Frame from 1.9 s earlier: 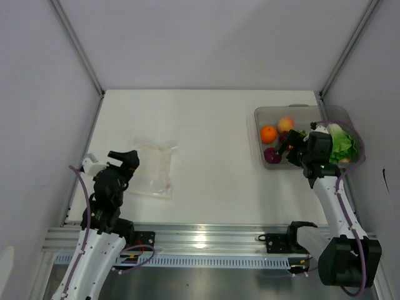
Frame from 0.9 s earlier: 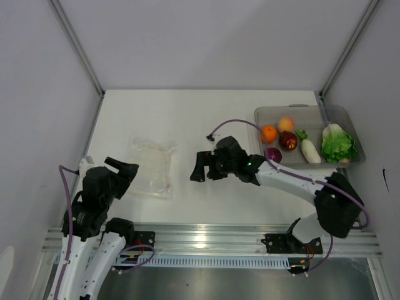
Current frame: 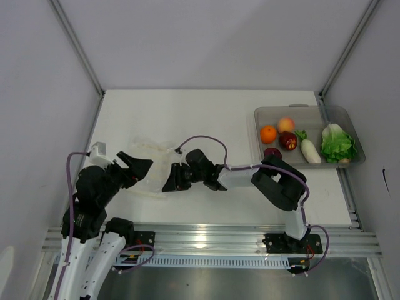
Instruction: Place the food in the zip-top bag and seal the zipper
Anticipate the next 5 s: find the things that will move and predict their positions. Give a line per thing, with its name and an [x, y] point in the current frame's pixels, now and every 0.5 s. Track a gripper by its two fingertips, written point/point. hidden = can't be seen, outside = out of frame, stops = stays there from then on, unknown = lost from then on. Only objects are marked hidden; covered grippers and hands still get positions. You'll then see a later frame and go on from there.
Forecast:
clear zip-top bag: [151, 167] [148, 168] [149, 167] [149, 166] [154, 162] [187, 153] [210, 150] [216, 152] stops
robot's left gripper: [138, 168]/[151, 160] [145, 165]/[158, 161] [147, 165]/[159, 162] [147, 165]/[159, 162] [147, 164]/[159, 163] [165, 166]/[179, 170] [170, 161]/[184, 170] [185, 163]/[197, 174] [190, 167]/[202, 178] stops
robot's right gripper: [162, 191]/[166, 191] [165, 182]/[170, 183] [156, 201]/[161, 200] [157, 200]/[160, 200] [164, 193]/[164, 193] [197, 168]/[197, 168] [216, 175]/[216, 175] [221, 176]/[221, 176] [221, 174]/[221, 174] [223, 176]/[223, 176] [223, 177]/[223, 177]

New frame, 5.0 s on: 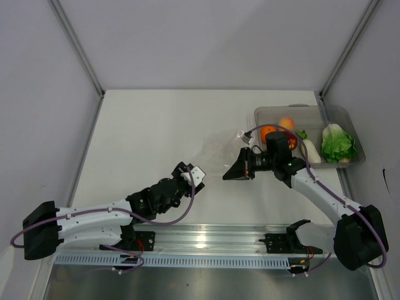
clear zip-top bag: [217, 154] [217, 154] [208, 149] [195, 164] [193, 167] [191, 175] [193, 177] [196, 176] [199, 168] [194, 159] [194, 159]
robot's left gripper: [191, 166]/[202, 177] [193, 164]/[202, 173] [203, 171]/[203, 171] [191, 173]/[191, 173] [200, 169]/[200, 169] [205, 169]/[205, 169] [202, 174]/[202, 174] [203, 172]/[207, 174] [206, 168]/[206, 168] [201, 148]/[201, 148] [194, 155]/[194, 155]
robot's right gripper: [223, 177]/[223, 177] [223, 177]/[223, 177] [222, 173]/[223, 173] [219, 160]/[233, 162] [214, 171]/[232, 167] [215, 171]/[229, 170] [215, 164]/[215, 164] [216, 166]/[216, 166] [219, 153]/[228, 154] [225, 144]/[247, 144] [287, 123]/[310, 130]

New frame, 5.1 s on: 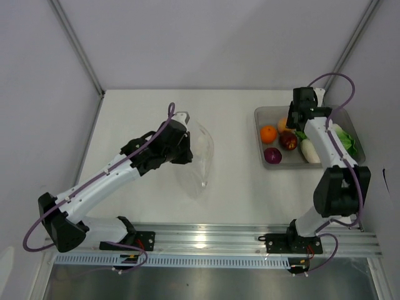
clear zip-top bag: [194, 159] [196, 162] [199, 165] [201, 166] [202, 166] [202, 165] [201, 165] [202, 165] [204, 165] [202, 164] [200, 167]
green lettuce head: [338, 143] [338, 143] [338, 143] [338, 143] [339, 143] [339, 141] [332, 136] [305, 123] [239, 119] [225, 127] [221, 141]
robot's left gripper: [191, 155]/[191, 155] [191, 158]/[191, 158] [196, 162]/[196, 162] [199, 163]/[199, 163] [200, 163]/[200, 163] [200, 163]/[200, 163] [199, 162]/[199, 162] [203, 161]/[203, 161] [207, 159]/[207, 159] stops
robot's right gripper: [298, 127]/[320, 132] [316, 124]/[337, 123] [322, 132]/[342, 131] [320, 134]/[340, 134] [323, 141]/[342, 140] [331, 141]/[338, 141] [333, 134]/[335, 134] [302, 110]/[305, 110] [242, 115]/[243, 116] [229, 125]/[230, 127] [225, 140]/[226, 141]

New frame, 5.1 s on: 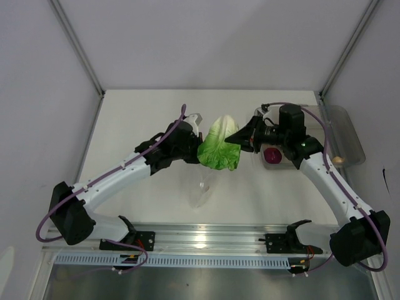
clear zip-top bag: [200, 167] [191, 167] [189, 171] [188, 175] [190, 176] [196, 170] [202, 165] [206, 163] [204, 164] [200, 168] [203, 174]
green lettuce head: [220, 144] [219, 169] [221, 175] [224, 181] [225, 182] [224, 173] [223, 164] [221, 158] [216, 160] [211, 165] [212, 170]
robot's left gripper: [209, 157]/[209, 157] [204, 151]/[204, 151] [206, 153]/[206, 153] [207, 156]/[207, 156] [208, 159]/[208, 159] [210, 159]/[210, 159] [210, 162]/[210, 162] [216, 168]/[216, 168] [226, 170]/[226, 170] [220, 168]/[220, 168] [226, 171]/[226, 171]
robot's right gripper: [226, 141]/[226, 143] [225, 166]/[226, 167] [222, 176]/[224, 176] [229, 181]/[231, 182] [227, 181]/[228, 180] [221, 182]/[223, 182] [223, 165]/[224, 166] [224, 152]/[225, 153] [215, 162]/[217, 163] [214, 161]/[215, 162] [207, 167]/[214, 169]

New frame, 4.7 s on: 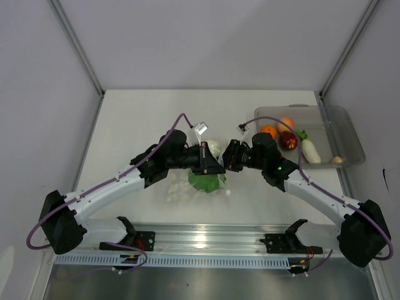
clear zip-top bag: [199, 171] [207, 177] [215, 184] [224, 190] [215, 193] [214, 192] [215, 190] [218, 182] [216, 175] [216, 176] [214, 181]
green lettuce head: [208, 168] [216, 172] [225, 176] [233, 181] [215, 198] [208, 202] [209, 199] [215, 184] [214, 181] [213, 187] [213, 191]
robot's left gripper: [225, 170]/[225, 170] [226, 169]/[226, 169] [226, 167]/[226, 167] [219, 174]/[219, 174] [219, 174]/[219, 174] [219, 175]/[219, 175] [218, 175]/[218, 175] [206, 166]/[206, 166] [207, 168]/[207, 168] [206, 175]/[206, 175] [206, 172]/[206, 172]
robot's right gripper: [210, 164]/[212, 164] [210, 170]/[221, 172] [221, 172]/[235, 173] [225, 168]/[237, 169] [228, 158]/[240, 159] [242, 176]/[253, 177] [238, 181]/[240, 181] [227, 169]/[227, 169] [229, 166]/[229, 166] [227, 169]/[227, 169] [227, 148]/[245, 146]

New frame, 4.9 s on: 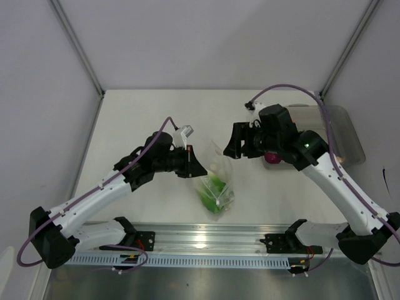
white radish with green leaves: [309, 148] [309, 148] [309, 148] [309, 148] [308, 148] [307, 148] [310, 140] [268, 130] [230, 165] [219, 180] [219, 172]
robot's left gripper: [206, 172]/[206, 172] [208, 174]/[208, 174] [209, 177]/[209, 177] [211, 177]/[211, 177] [213, 178]/[213, 178] [212, 178]/[212, 178] [212, 178]/[212, 178] [211, 179]/[211, 179] stops
robot's right gripper: [225, 152]/[240, 150] [264, 126]/[285, 135] [288, 129]/[305, 142] [304, 136]/[321, 148] [303, 145]/[322, 155] [302, 149]/[318, 156] [306, 146]/[315, 150] [263, 120]/[272, 122] [220, 173]/[226, 174] [214, 183]/[221, 188] [213, 168]/[221, 174]

